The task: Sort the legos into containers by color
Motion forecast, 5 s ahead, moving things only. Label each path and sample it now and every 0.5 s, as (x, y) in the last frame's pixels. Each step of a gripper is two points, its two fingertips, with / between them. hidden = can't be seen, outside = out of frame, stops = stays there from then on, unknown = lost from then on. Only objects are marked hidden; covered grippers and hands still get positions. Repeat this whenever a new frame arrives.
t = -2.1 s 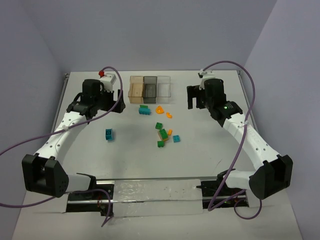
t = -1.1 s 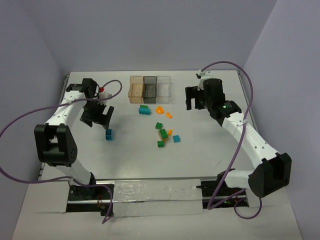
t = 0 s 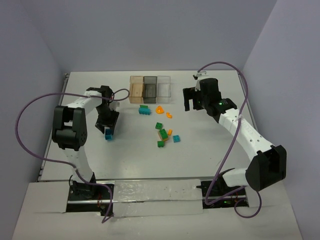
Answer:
teal rounded lego brick: (109, 134) (110, 128) (122, 96) (131, 74) (133, 79) (135, 80) (136, 85) (137, 86) hidden (137, 86) (137, 86)
robot's left gripper: (104, 133)/(113, 134) (108, 128)/(113, 128) (116, 68)/(121, 68) (129, 72)/(134, 72) (132, 78)/(136, 78) (130, 75)/(139, 75) (129, 68)/(141, 69) (131, 88)/(139, 96) (139, 99)/(140, 109) (144, 107)/(142, 117) (145, 102)/(143, 114)
robot's right gripper: (185, 104)/(202, 100) (185, 103)/(201, 100) (184, 101)/(200, 97) (183, 103)/(199, 99) (182, 103)/(198, 100) (181, 103)/(198, 99) (178, 104)/(194, 100) (177, 105)/(193, 100) (179, 106)/(194, 101) stops

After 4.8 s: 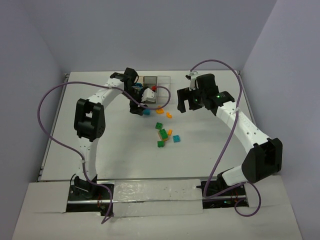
long teal lego brick: (145, 111) (145, 111) (145, 112) (143, 117) (147, 103) (155, 104) hidden hidden hidden hidden (165, 108)
green rounded lego brick: (144, 107) (144, 107) hidden hidden hidden hidden hidden hidden hidden hidden (162, 104)
robot's left gripper: (145, 104)/(143, 115) (145, 103)/(144, 115) (146, 107)/(144, 118) (143, 115)/(143, 121) (145, 99)/(147, 107) (152, 101)/(156, 110) (154, 103)/(157, 111) (154, 101)/(158, 109) (156, 100)/(159, 108) (156, 101)/(160, 109) (148, 96)/(155, 112)
robot's right gripper: (178, 108)/(194, 103) (178, 109)/(193, 105) (177, 108)/(192, 104) (182, 105)/(197, 101) (182, 101)/(196, 102) (160, 107)/(170, 105) (156, 108)/(164, 109) (156, 105)/(161, 108) (157, 104)/(160, 106) (158, 105)/(160, 106) (164, 108)/(167, 108)

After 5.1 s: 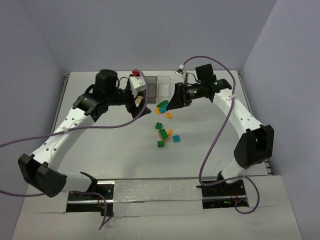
long teal lego brick: (165, 108) (167, 113) (163, 119) (161, 122) (161, 122) (163, 127) (165, 127) (168, 124) (161, 119) (155, 117) (154, 118)
green rounded lego brick: (162, 104) (164, 110) (160, 115) (157, 119) (157, 120) (151, 134) (128, 167) (116, 174) (113, 171) stops
robot's left gripper: (145, 95)/(151, 111) (148, 100)/(148, 111) (157, 108)/(155, 119) (157, 110)/(156, 119) (158, 114)/(157, 120) (157, 117)/(157, 117) (150, 103)/(152, 107) (129, 105)/(135, 115) (140, 114)/(143, 125) (151, 113)/(153, 124) (155, 115)/(155, 123)
robot's right gripper: (166, 108)/(169, 108) (170, 115)/(172, 110) (164, 122)/(165, 116) (162, 125)/(163, 118) (162, 125)/(163, 119) (162, 128)/(163, 123) (163, 129)/(164, 123) (167, 126)/(169, 121) (158, 117)/(161, 113) (154, 118)/(155, 114) (153, 119)/(154, 115)

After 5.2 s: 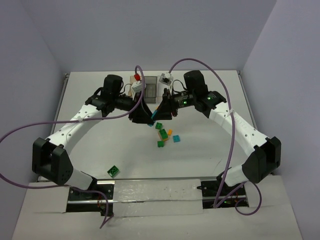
long teal lego brick: (154, 119) (140, 90) (134, 79) (134, 85) (139, 92) stops
robot's left gripper: (155, 118)/(154, 122) (144, 102)/(145, 104) (130, 80)/(135, 81) (130, 86)/(134, 87) (128, 82)/(140, 85) (114, 114)/(122, 126) (108, 158)/(107, 174) (112, 163)/(111, 179) (114, 163)/(112, 179) (113, 164)/(112, 179) (112, 164)/(112, 177)
robot's right gripper: (152, 118)/(154, 114) (156, 112)/(162, 103) (170, 102)/(180, 95) (170, 103)/(180, 96) (170, 104)/(180, 96) (172, 108)/(181, 100) (173, 111)/(183, 103) (174, 112)/(184, 104) stops

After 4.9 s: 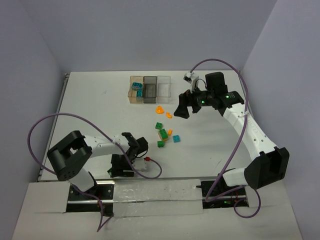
green rounded lego brick: (113, 171) (114, 169) (121, 161) hidden hidden hidden hidden hidden hidden (149, 90) (149, 90)
robot's left gripper: (112, 164)/(112, 177) (112, 167)/(111, 174) (120, 160)/(121, 166) (130, 96)/(134, 100) (142, 77)/(146, 78) (144, 77)/(149, 78) (145, 81)/(151, 83) (145, 84)/(156, 89) (171, 122)/(173, 136) (178, 127)/(182, 140) (173, 130)/(178, 143)
robot's right gripper: (174, 114)/(184, 105) (174, 114)/(184, 105) (174, 114)/(184, 105) (177, 106)/(189, 100) (178, 104)/(191, 98) (178, 104)/(190, 99) (180, 108)/(192, 102) (184, 110)/(197, 106) (207, 101)/(220, 104) (210, 98)/(223, 101) (210, 98)/(222, 101)

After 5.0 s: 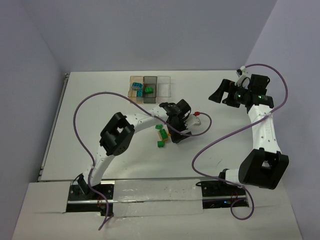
robot's left gripper: (173, 130)/(177, 143) (173, 135)/(177, 147) (176, 137)/(178, 144) (175, 122)/(177, 127) (140, 71)/(145, 73) (136, 79)/(141, 79) (135, 81)/(140, 81) (132, 82)/(145, 85) (151, 99)/(150, 113) (171, 117)/(163, 130) (168, 129)/(158, 139)
robot's right gripper: (210, 98)/(222, 101) (209, 98)/(222, 101) (209, 98)/(221, 101) (209, 98)/(222, 101) (208, 97)/(220, 101) (205, 99)/(218, 101) (200, 100)/(214, 101) (198, 102)/(212, 102) (197, 103)/(211, 103) (203, 101)/(216, 103) (205, 101)/(218, 103)

